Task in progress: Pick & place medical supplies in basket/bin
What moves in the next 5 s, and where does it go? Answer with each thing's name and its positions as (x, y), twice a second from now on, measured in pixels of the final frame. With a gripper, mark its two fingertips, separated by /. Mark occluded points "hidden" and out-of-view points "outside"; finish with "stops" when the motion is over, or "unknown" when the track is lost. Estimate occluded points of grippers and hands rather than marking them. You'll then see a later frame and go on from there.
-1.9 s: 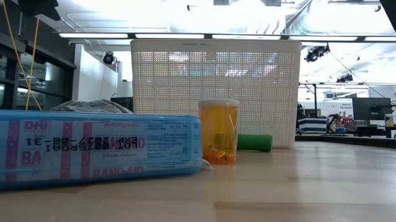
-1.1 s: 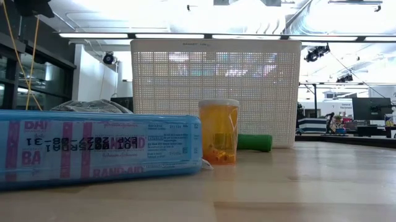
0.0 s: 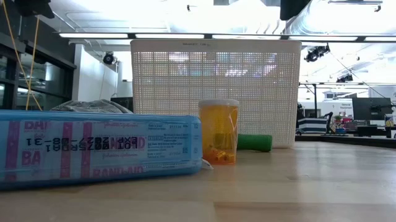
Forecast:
robot's right gripper: (285, 24)/(285, 24) (290, 34)/(290, 34) (282, 34)/(290, 39) (262, 32)/(278, 42) (260, 73)/(277, 75) (247, 95)/(264, 94) (231, 98)/(249, 98) (233, 105)/(252, 103) (247, 146)/(269, 142) (243, 150)/(263, 146) (241, 150)/(258, 147)

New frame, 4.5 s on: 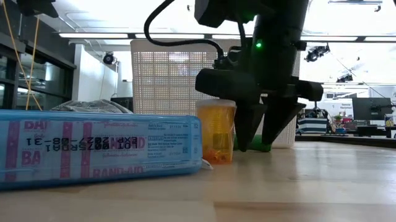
orange pill bottle with white cap: (215, 131) (215, 131) (214, 131) (214, 131) (214, 131) (214, 131) (214, 131) (212, 131) (211, 130) (210, 130) (205, 131)
robot's right gripper: (243, 150)/(263, 146) (241, 150)/(258, 147) (244, 151)/(253, 149) (251, 152)/(252, 152) (257, 154)/(257, 154) (265, 153)/(265, 153) (265, 151)/(272, 149) (265, 151)/(285, 146) (263, 152)/(283, 146) (260, 151)/(280, 145) (254, 126)/(271, 123)

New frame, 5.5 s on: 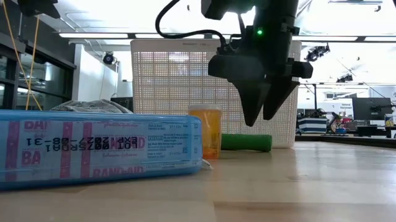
robot's right gripper: (250, 125)/(265, 121) (244, 123)/(259, 120) (241, 125)/(262, 119) (242, 126)/(262, 120) (243, 126)/(262, 120) (244, 128)/(262, 121) (240, 128)/(258, 121) (258, 160)/(277, 151) (257, 155)/(276, 147) (247, 153)/(266, 147) (235, 151)/(255, 146)

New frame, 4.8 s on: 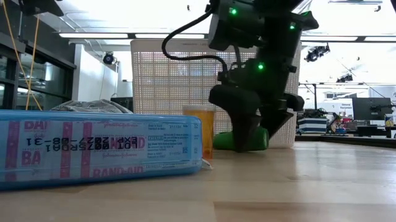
green tube-shaped item: (241, 140) (241, 140) (243, 140) (255, 137) (244, 76) hidden hidden hidden (217, 12) hidden hidden
robot's right gripper: (237, 151)/(257, 146) (237, 151)/(253, 148) (249, 153)/(252, 152) (265, 155)/(268, 155) (254, 92)/(257, 92) (222, 8)/(224, 9) outside (211, 0)/(214, 1) (220, 20)/(222, 21) (220, 39)/(222, 39) (213, 72)/(216, 73)

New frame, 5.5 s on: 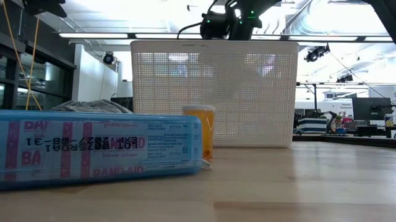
robot's left gripper: (65, 17)/(64, 2) (66, 18)/(65, 3) (66, 18)/(66, 3) (66, 18)/(66, 3) (66, 18)/(66, 3) (65, 18)/(64, 2) (61, 16)/outside (59, 14)/outside (55, 20)/outside (78, 13)/outside outside
robot's right gripper: (220, 98)/(223, 99) (227, 111)/(230, 111) (223, 109)/(226, 110) (218, 108)/(224, 110) (200, 93)/(209, 98) (176, 33)/(183, 41) outside outside outside outside outside

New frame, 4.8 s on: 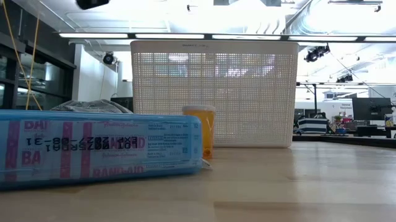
robot's left gripper: outside outside (176, 21)/outside (185, 48)/outside (185, 50)/outside (178, 68)/(202, 29) (188, 88)/(214, 54) (185, 102)/(212, 75) (180, 105)/(206, 86) (184, 103)/(210, 82) (183, 125)/(211, 110)

